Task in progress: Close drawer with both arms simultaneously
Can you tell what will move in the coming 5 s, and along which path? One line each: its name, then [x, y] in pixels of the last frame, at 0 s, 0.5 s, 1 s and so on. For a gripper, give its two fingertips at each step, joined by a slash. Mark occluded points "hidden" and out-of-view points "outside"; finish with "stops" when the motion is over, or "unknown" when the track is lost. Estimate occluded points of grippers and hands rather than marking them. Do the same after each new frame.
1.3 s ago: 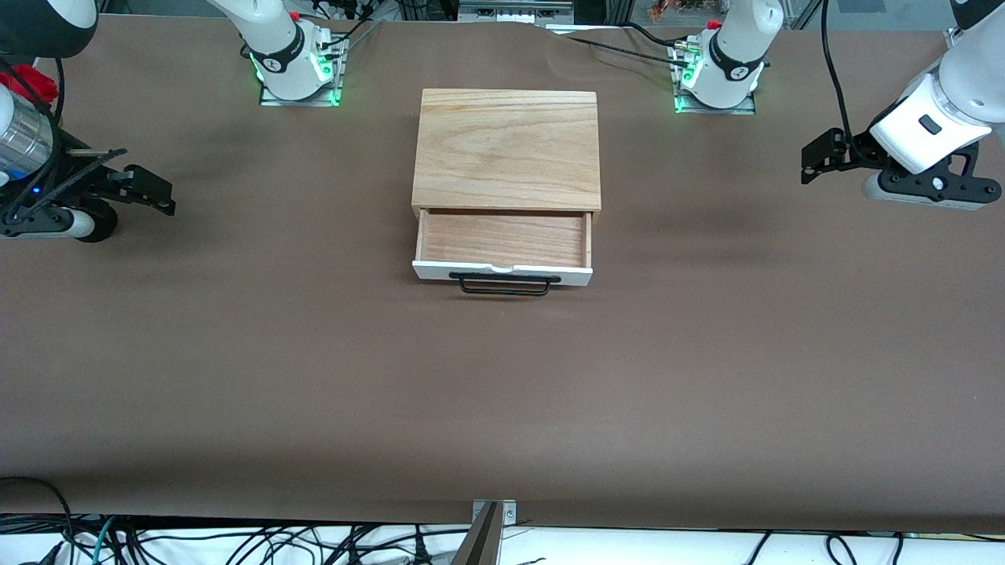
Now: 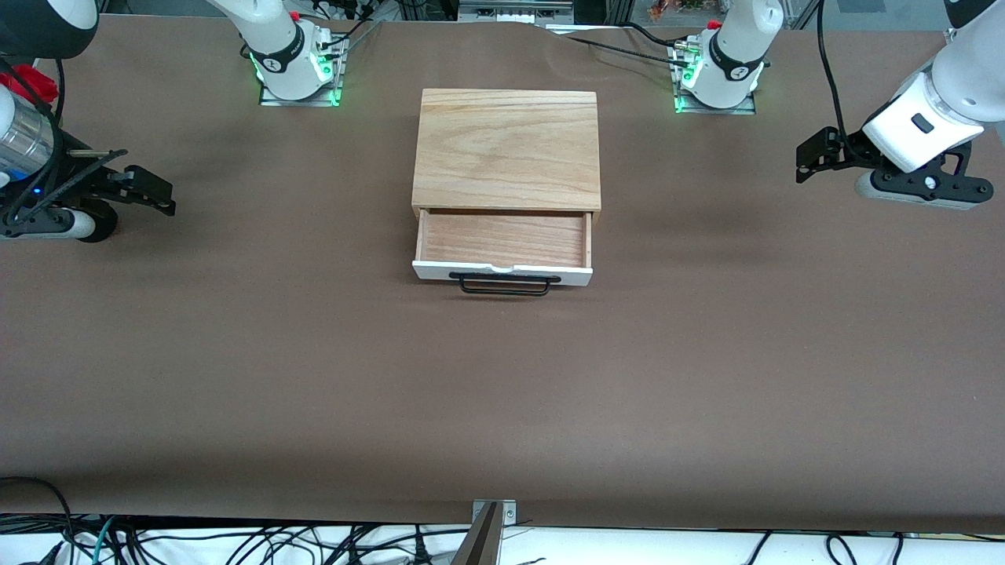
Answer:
white-fronted wooden drawer: [504, 223] [504, 223] [504, 223] [504, 223] [504, 223] [504, 223] [504, 223] [504, 220] [504, 215] [505, 210] [506, 202]
robot's left gripper: [799, 177]/[861, 185] [781, 185]/[841, 195] [704, 248]/[757, 261] [637, 288]/[685, 300] [593, 306]/[635, 316] [539, 308]/[580, 319] [520, 301]/[561, 311] [522, 286]/[562, 296] [528, 273]/[567, 283] [531, 262]/[570, 272] [535, 254]/[574, 264]
robot's right gripper: [110, 212]/[170, 210] [110, 212]/[171, 210] [112, 212]/[172, 211] [113, 212]/[173, 211] [186, 236]/[235, 231] [304, 293]/[345, 288] [360, 320]/[397, 317] [425, 303]/[462, 298] [436, 286]/[472, 282] [425, 267]/[461, 263] [425, 260]/[461, 255]

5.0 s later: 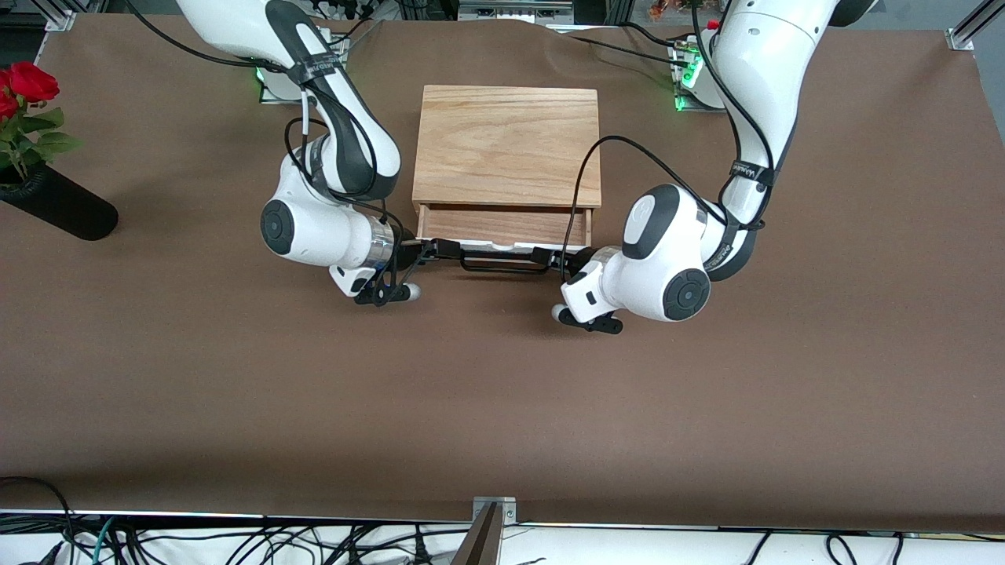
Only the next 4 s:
white-fronted wooden drawer: [506, 202] [506, 188] [506, 173] stops
robot's left gripper: [535, 254]/[574, 264] [540, 240]/[579, 251] [547, 222]/[585, 233] [550, 218]/[588, 229] [612, 251]/[656, 263] [719, 252]/[781, 263] [799, 210]/[868, 213] [800, 187]/[864, 189] [804, 183]/[867, 185]
robot's right gripper: [425, 260]/[461, 255] [429, 248]/[464, 243] [431, 231]/[466, 225] [433, 222]/[468, 215] [403, 228]/[438, 224] [290, 250]/[331, 246] [198, 235]/[248, 232] [126, 222]/[186, 219] [117, 215]/[180, 211]

